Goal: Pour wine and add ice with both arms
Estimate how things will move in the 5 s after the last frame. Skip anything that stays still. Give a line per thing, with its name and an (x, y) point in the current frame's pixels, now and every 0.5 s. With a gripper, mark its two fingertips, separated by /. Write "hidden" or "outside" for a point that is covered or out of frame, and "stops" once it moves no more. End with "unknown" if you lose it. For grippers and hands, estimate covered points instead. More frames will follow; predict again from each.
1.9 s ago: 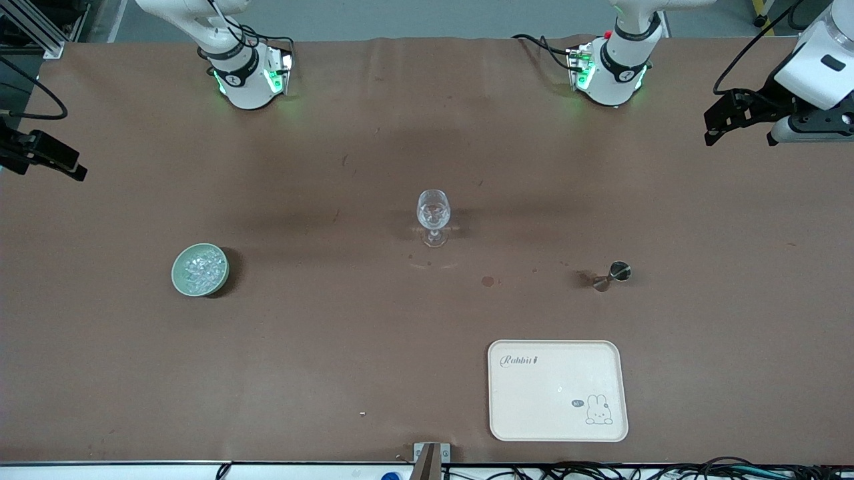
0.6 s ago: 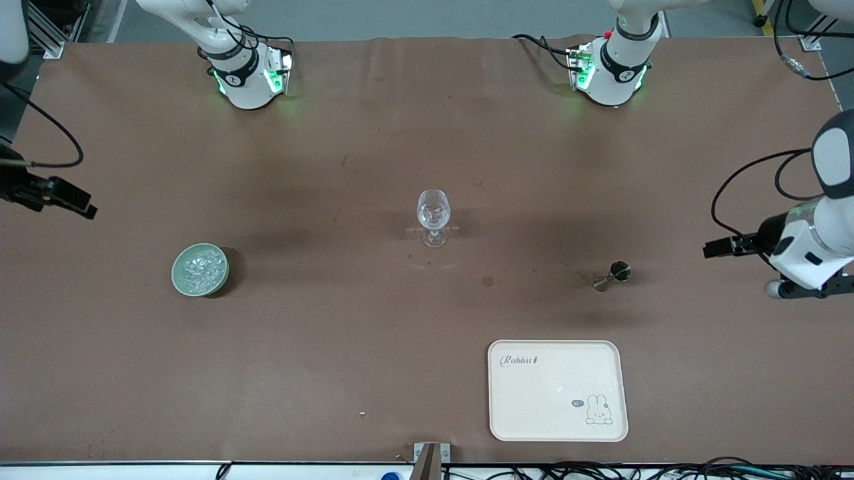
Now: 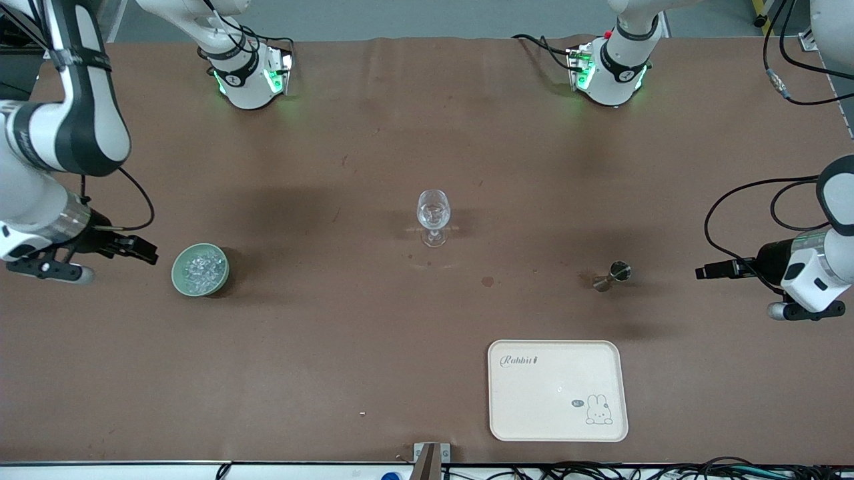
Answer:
small ice cube: (205, 271) (205, 271) (205, 271) (205, 271) (205, 271) (204, 270) (201, 269) (193, 266) (143, 244) (97, 217) (78, 195)
robot's left gripper: (698, 275)/(732, 272) (697, 279)/(725, 276) (678, 290)/(695, 268) (663, 296)/(673, 263) (652, 301)/(655, 265) (641, 301)/(640, 266) (622, 296)/(623, 262) (615, 294)/(615, 261) (609, 290)/(609, 263) (607, 287)/(607, 265) (605, 284)/(606, 267)
robot's right gripper: (113, 254)/(152, 260) (149, 266)/(184, 272) (161, 266)/(194, 271) (170, 269)/(203, 273) (175, 269)/(204, 273) (182, 268)/(205, 271) (192, 269)/(201, 270) (178, 264)/(189, 265) (131, 239)/(143, 241) (84, 212)/(98, 214) (57, 179)/(73, 181)

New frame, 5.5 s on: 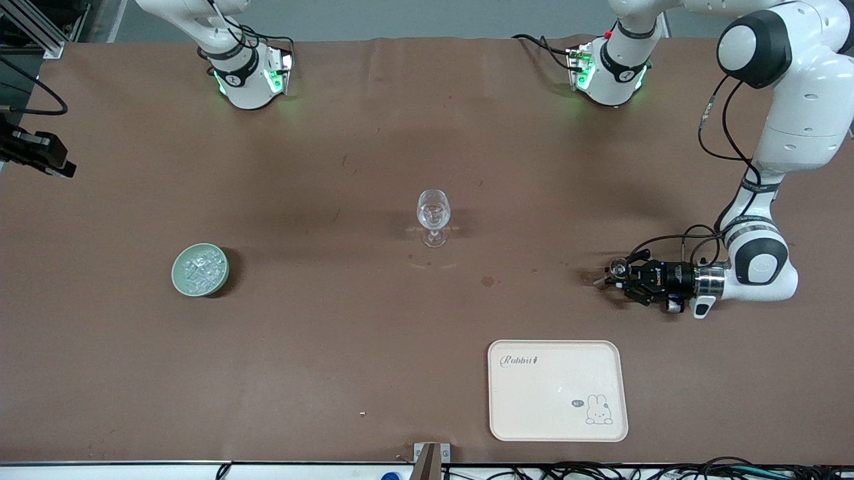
metal jigger: (610, 275) (604, 273) (596, 271) (586, 257) (553, 247) (520, 237) (498, 223) (480, 213) (466, 205) (457, 199) (454, 195)
small ice cube: (65, 176) (68, 177) (68, 177) (72, 177) (75, 178) (77, 179) (77, 179) stops
robot's left gripper: (605, 281)/(605, 270) (599, 280)/(600, 272) (590, 279)/(591, 271) (579, 265)/(580, 257) (548, 254)/(549, 246) (511, 246)/(512, 237) (494, 232)/(495, 224) (474, 223)/(475, 214) (459, 217)/(460, 209) (461, 211)/(462, 202) (458, 207)/(460, 198)

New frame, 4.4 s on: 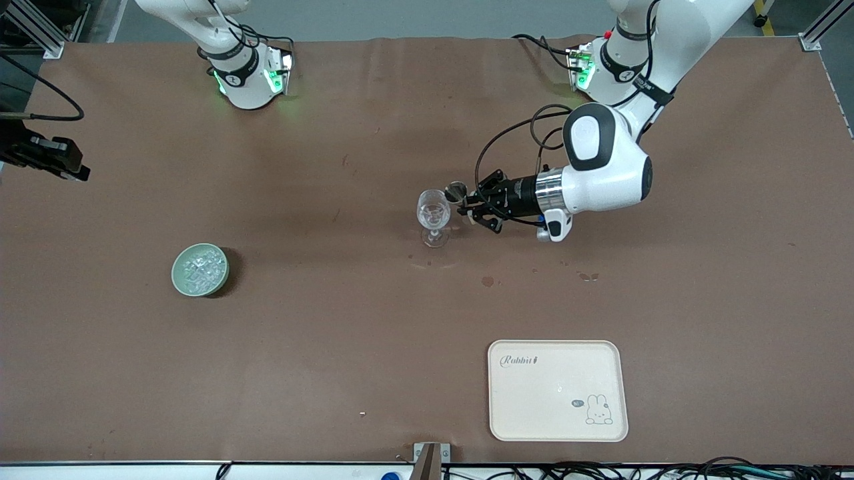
metal jigger: (458, 200) (455, 195) (453, 199) (456, 201) (450, 199) (451, 200) (449, 203) (489, 238) (544, 284) (599, 330) (612, 351)
small ice cube: (81, 179) (84, 180) (84, 180) (84, 180) (86, 180) (122, 191) (207, 220) (282, 225) (354, 222) (426, 218) (435, 214)
robot's left gripper: (459, 211)/(460, 203) (460, 206)/(461, 198) (458, 212)/(459, 203) (463, 214)/(464, 206) (459, 211)/(459, 203) (461, 214)/(461, 206) (451, 214)/(451, 205) (494, 241)/(494, 231) (556, 302)/(555, 292) (593, 341)/(590, 331) (606, 364)/(602, 354)
robot's right gripper: (71, 174)/(86, 175) (72, 174)/(88, 175) (73, 174)/(88, 175) (73, 174)/(88, 175) (73, 174)/(88, 175) (111, 188)/(126, 188) (199, 218)/(213, 215) (294, 237)/(307, 235) (387, 214)/(400, 213) (422, 208)/(434, 208) (428, 201)/(440, 201)

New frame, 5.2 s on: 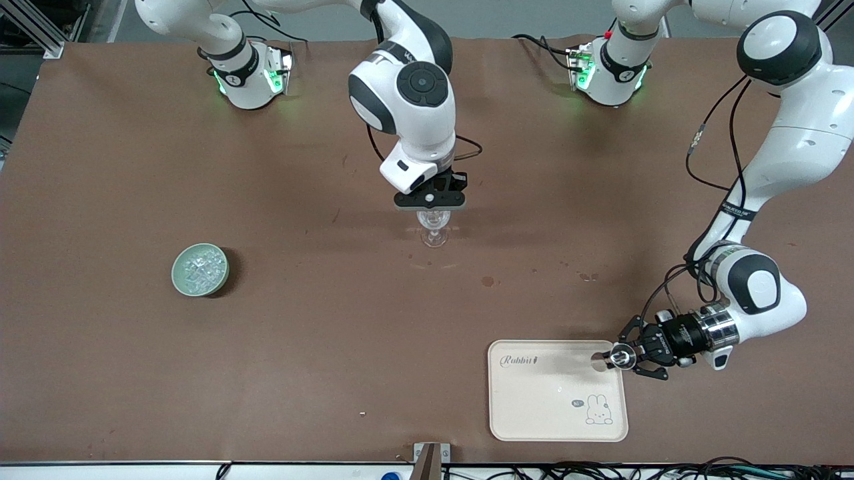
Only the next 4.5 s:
metal jigger: (614, 357) (606, 368) (600, 370) stops
robot's left gripper: (609, 368)/(605, 358) (605, 378)/(600, 369) (596, 381)/(592, 372) (595, 379)/(590, 371) (598, 385)/(586, 362) (633, 390)/(615, 352) (668, 350)/(671, 314) (690, 295)/(715, 268) (733, 229)/(780, 219) (732, 167)/(789, 160)
robot's right gripper: (429, 201)/(440, 201) (422, 206)/(439, 206) (405, 211)/(446, 210) (304, 235)/(352, 238) (152, 236)/(202, 246) (55, 202)/(107, 214) (16, 158)/(70, 170) (3, 129)/(62, 136) (1, 131)/(60, 138) (6, 140)/(64, 146)

